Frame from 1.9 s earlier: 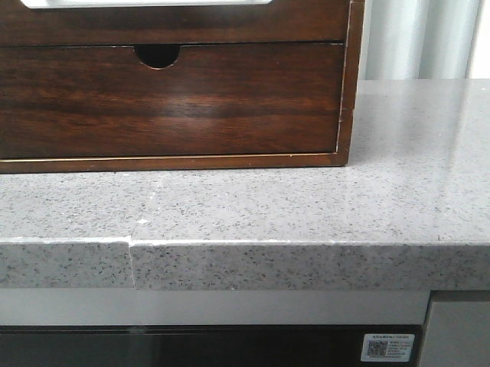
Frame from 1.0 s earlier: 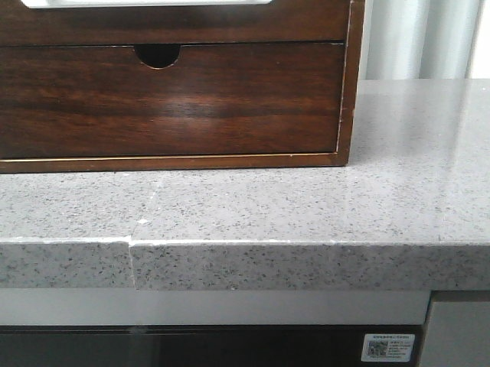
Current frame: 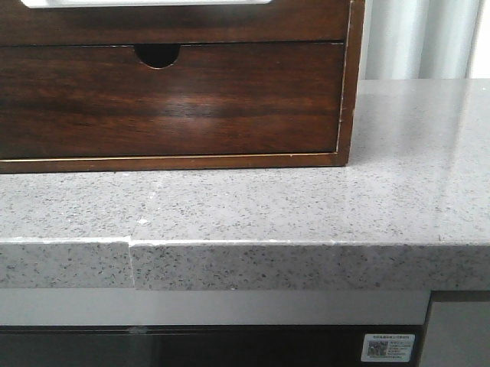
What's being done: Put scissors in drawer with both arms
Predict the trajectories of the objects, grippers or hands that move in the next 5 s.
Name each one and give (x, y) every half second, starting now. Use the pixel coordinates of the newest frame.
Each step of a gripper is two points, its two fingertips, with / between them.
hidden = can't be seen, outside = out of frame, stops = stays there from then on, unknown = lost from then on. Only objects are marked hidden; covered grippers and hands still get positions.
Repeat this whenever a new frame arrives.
wooden drawer with white handle: (173, 21) (173, 21) (173, 21) (173, 21) (173, 21) (173, 21) (173, 21) (173, 21) (174, 21) (177, 21) (188, 24)
left gripper: outside outside outside outside outside outside (47, 32)/(40, 36) (78, 23)/(69, 27) (88, 10)/(79, 13) (91, 4)/(82, 6) outside

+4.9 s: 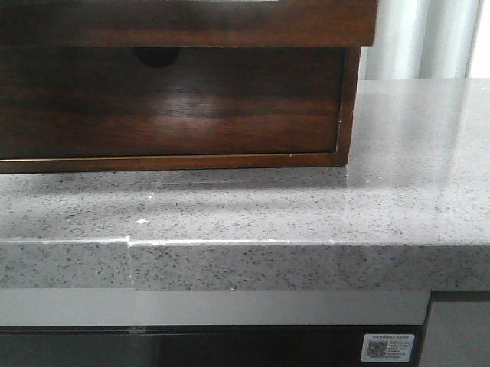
wooden drawer with white handle: (186, 23) (196, 27) (205, 33) (211, 40) stops

